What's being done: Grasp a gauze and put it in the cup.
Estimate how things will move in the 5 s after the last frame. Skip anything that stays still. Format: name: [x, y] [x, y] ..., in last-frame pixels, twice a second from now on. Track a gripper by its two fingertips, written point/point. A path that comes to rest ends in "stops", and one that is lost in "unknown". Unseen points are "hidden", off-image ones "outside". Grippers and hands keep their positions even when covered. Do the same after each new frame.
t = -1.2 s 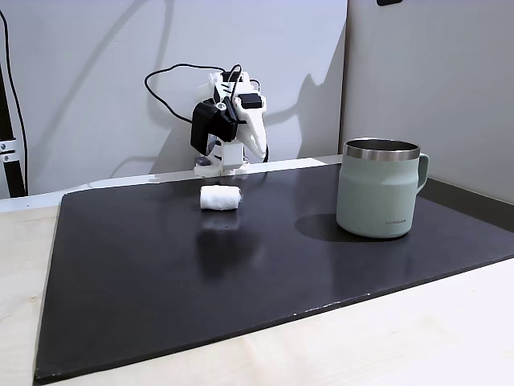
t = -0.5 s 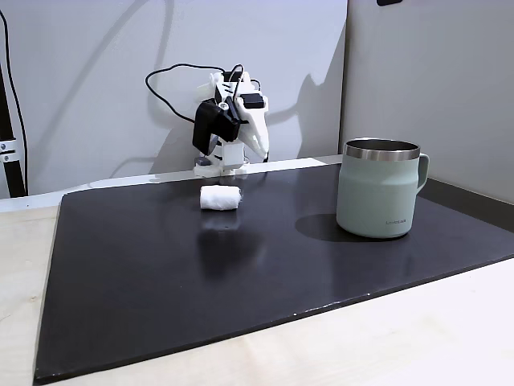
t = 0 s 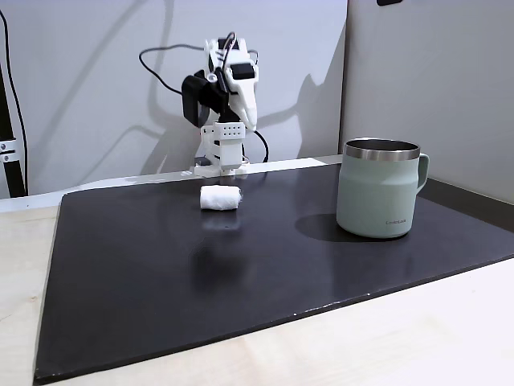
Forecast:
white gauze roll: [220, 198] [220, 198] [220, 198] [220, 198] [220, 198] [221, 186] [222, 153] [247, 107] [308, 102] [368, 115] [385, 119]
white robot gripper: [254, 130]/[251, 128] [232, 140]/[234, 137] [213, 161]/[223, 155] [208, 194]/[222, 181] [214, 211]/[226, 196] [217, 200]/[227, 187] [220, 164]/[227, 154] [247, 116]/[249, 108] [314, 108]/[306, 101] [379, 118]/[364, 112] [396, 122]/[380, 117]

